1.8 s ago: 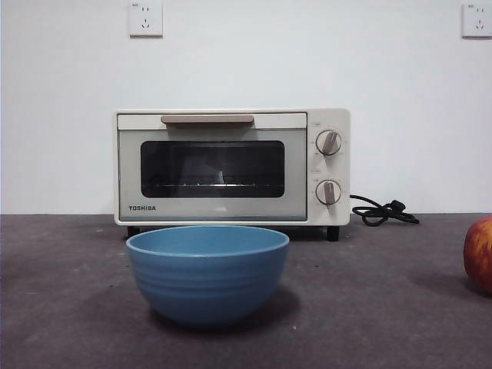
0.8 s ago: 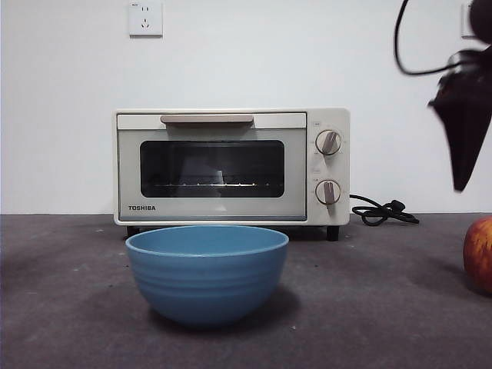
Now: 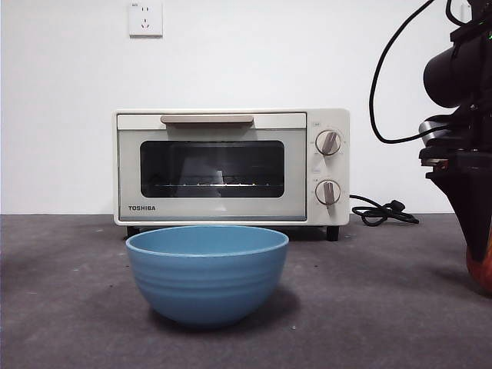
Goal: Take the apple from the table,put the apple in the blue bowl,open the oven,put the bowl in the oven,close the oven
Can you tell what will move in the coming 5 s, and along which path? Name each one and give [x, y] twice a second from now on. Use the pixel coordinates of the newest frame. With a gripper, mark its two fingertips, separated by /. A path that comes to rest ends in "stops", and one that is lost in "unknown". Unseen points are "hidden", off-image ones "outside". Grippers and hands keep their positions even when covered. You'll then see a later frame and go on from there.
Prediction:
red-yellow apple: [489, 255] [443, 169] [284, 178] [222, 225] [213, 240] [202, 252] stops
left gripper: outside outside outside outside outside [72, 71]/[77, 67] [174, 77]/[178, 73] [187, 110]/[191, 107] [186, 119]/[191, 117] [192, 132]/[197, 130] [198, 144]/[202, 141]
right gripper: [478, 261]/[490, 260] [406, 164]/[487, 160] [245, 179]/[326, 184] [181, 235]/[267, 236] [170, 241]/[262, 245] [202, 154]/[294, 163] [284, 0]/[365, 8] outside outside outside outside

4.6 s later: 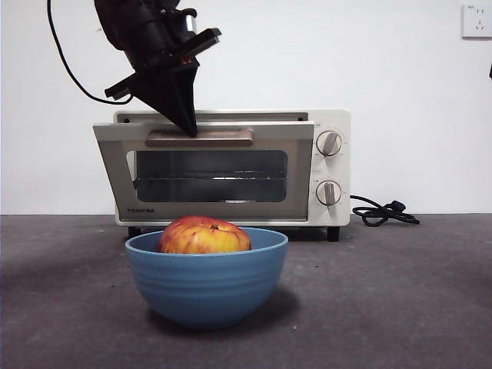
red-yellow apple: [204, 252] [204, 252] [204, 252] [204, 252] [204, 252] [204, 252] [204, 250] [211, 204] [212, 131] [238, 148] [245, 151]
blue bowl: [206, 277] [206, 277] [206, 277] [206, 277] [206, 277] [206, 277] [206, 275] [209, 225] [204, 148] [235, 160] [244, 165]
oven door with glass window: [208, 171] [206, 175] [205, 178] [202, 219] [201, 227] stops
left gripper: [192, 137]/[197, 135] [199, 145]/[204, 143] [199, 150]/[204, 148] [155, 203]/[162, 200] [104, 123]/[114, 119] outside outside outside outside outside outside
right gripper: outside outside outside [480, 75]/[490, 81] [377, 94]/[386, 99] [283, 174]/[326, 192] [257, 238]/[300, 252] [271, 213]/[277, 216] [247, 149]/[251, 151] [269, 161]/[273, 164] [277, 164]/[282, 166]

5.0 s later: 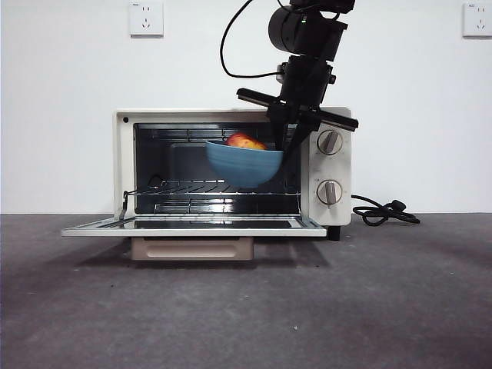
red-yellow apple: [245, 151] [238, 155] [231, 159] stops
oven door with glass window: [201, 227] [201, 227] [201, 227] [201, 227] [201, 227] [201, 227] [201, 227] [201, 227] [201, 227] [201, 226] [200, 215]
left gripper: outside outside outside outside outside outside [42, 201]/[52, 194] [48, 228]/[55, 220] [52, 249]/[57, 244] [59, 252]/[63, 247] [74, 233]/[78, 229]
right gripper: [278, 164]/[281, 166] [271, 162]/[293, 169] [267, 159]/[303, 170] [271, 148]/[306, 155] [283, 103]/[306, 107] [335, 38]/[343, 39] outside outside [482, 30]/[487, 34] outside outside

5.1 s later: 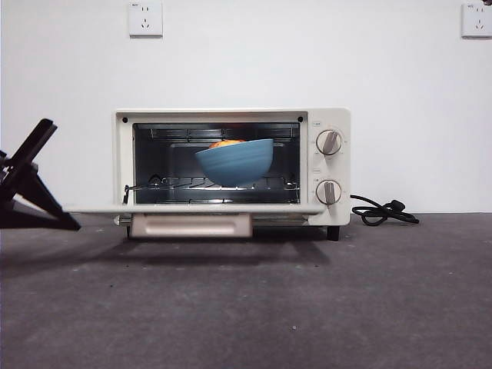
oven door with glass window: [200, 213] [207, 170] [210, 168] stops
left gripper: [76, 230]/[81, 226] [112, 145]/[115, 141] outside outside outside outside outside outside outside outside outside

